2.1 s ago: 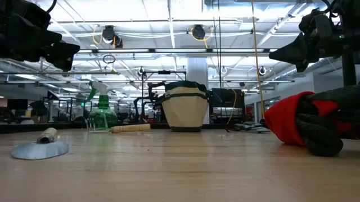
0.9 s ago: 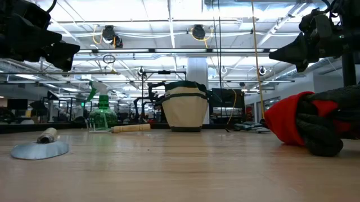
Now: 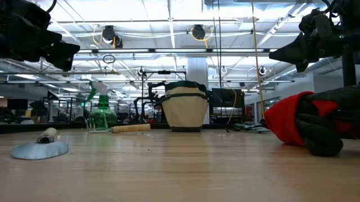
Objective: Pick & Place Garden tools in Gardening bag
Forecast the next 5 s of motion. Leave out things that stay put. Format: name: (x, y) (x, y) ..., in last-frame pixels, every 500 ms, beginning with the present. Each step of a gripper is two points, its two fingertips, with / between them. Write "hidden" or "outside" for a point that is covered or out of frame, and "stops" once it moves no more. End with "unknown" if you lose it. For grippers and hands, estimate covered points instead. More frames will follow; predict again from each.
robot's left gripper: (78, 48)/(59, 38) (79, 47)/(61, 37) (84, 48)/(70, 40) (89, 25)/(78, 16) (93, 28)/(85, 18) (95, 32)/(87, 23) (97, 33)/(90, 22) (106, 35)/(105, 29) (114, 40)/(116, 36) (116, 55)/(118, 54) (103, 68)/(101, 68)

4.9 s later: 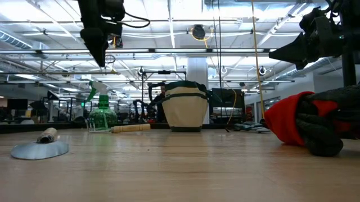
green spray bottle: (102, 109) (102, 109) (102, 109) (102, 109) (102, 109) (102, 109) (103, 109) (104, 107) (105, 104) (113, 94) (146, 57)
robot's left gripper: (104, 67)/(102, 67) (104, 73)/(99, 73) (105, 86)/(100, 86) (105, 88)/(100, 88) (105, 88)/(100, 88) (104, 88)/(100, 88) (105, 88)/(100, 88) (104, 88)/(100, 88) (103, 87)/(101, 87) (109, 72)/(107, 72) (134, 32)/(134, 32)

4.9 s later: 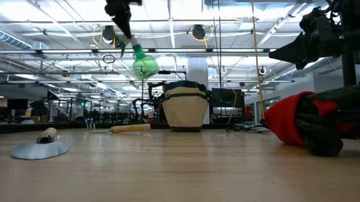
green spray bottle: (141, 60) (169, 43) (178, 61) (183, 79) (182, 86) (182, 93) (186, 92) (186, 91) (188, 105) stops
beige and green gardening bag: (185, 105) (185, 105) (185, 105) (185, 105) (185, 105) (185, 105) (190, 105) stops
robot's left gripper: (131, 38)/(130, 38) (154, 24)/(154, 24) (169, 49)/(168, 50) (172, 57)/(170, 59) (171, 65)/(169, 66) (172, 73)/(171, 74) (177, 70)/(176, 71) (176, 70)/(175, 71) (179, 68)/(177, 70) (179, 64)/(177, 67) (179, 49)/(179, 46)

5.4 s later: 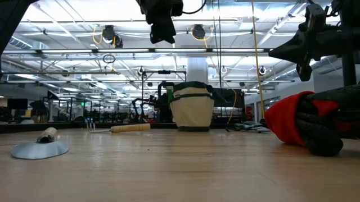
robot's left gripper: (172, 43)/(173, 35) (170, 45)/(172, 38) (182, 24)/(183, 17) (157, 20)/(158, 12) (125, 21)/(123, 11) (108, 25)/(105, 16) (99, 37)/(95, 27) (98, 39)/(94, 30) (97, 38)/(93, 28) stops
robot's right gripper: (269, 55)/(269, 55) (269, 55)/(269, 55) (270, 61)/(270, 61) (267, 61)/(267, 61) (260, 38)/(260, 38) outside outside outside (291, 43)/(264, 48) (302, 77)/(270, 76) (314, 93)/(279, 89)

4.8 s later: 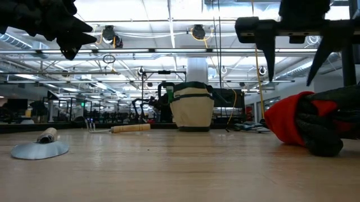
red and black gloves: (319, 120) (321, 120) (323, 121) (305, 112) (226, 78) (201, 59) (190, 45) (188, 48) (185, 56) (183, 62) (182, 68)
robot's right gripper: (309, 85)/(276, 82) (311, 101)/(276, 94) (322, 132)/(287, 124) (295, 126)/(287, 123) (232, 90)/(231, 89) (194, 30)/(195, 31) (189, 35)/(190, 37) (192, 57)/(193, 57) (188, 65)/(189, 66) (187, 70)/(189, 70) (186, 71)/(190, 73)

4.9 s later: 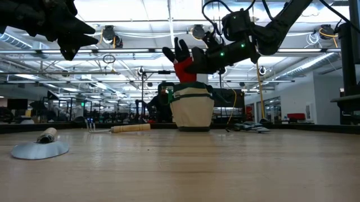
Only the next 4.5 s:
red and black gloves: (182, 63) (182, 87) (190, 93) stops
robot's right gripper: (186, 70)/(190, 71) (185, 73)/(192, 75) (190, 62)/(196, 63) (228, 74)/(233, 74) (251, 87)/(255, 86) (251, 100)/(258, 100) (250, 115)/(259, 114) (250, 118)/(260, 118) (249, 122)/(258, 122) (252, 133)/(261, 132)

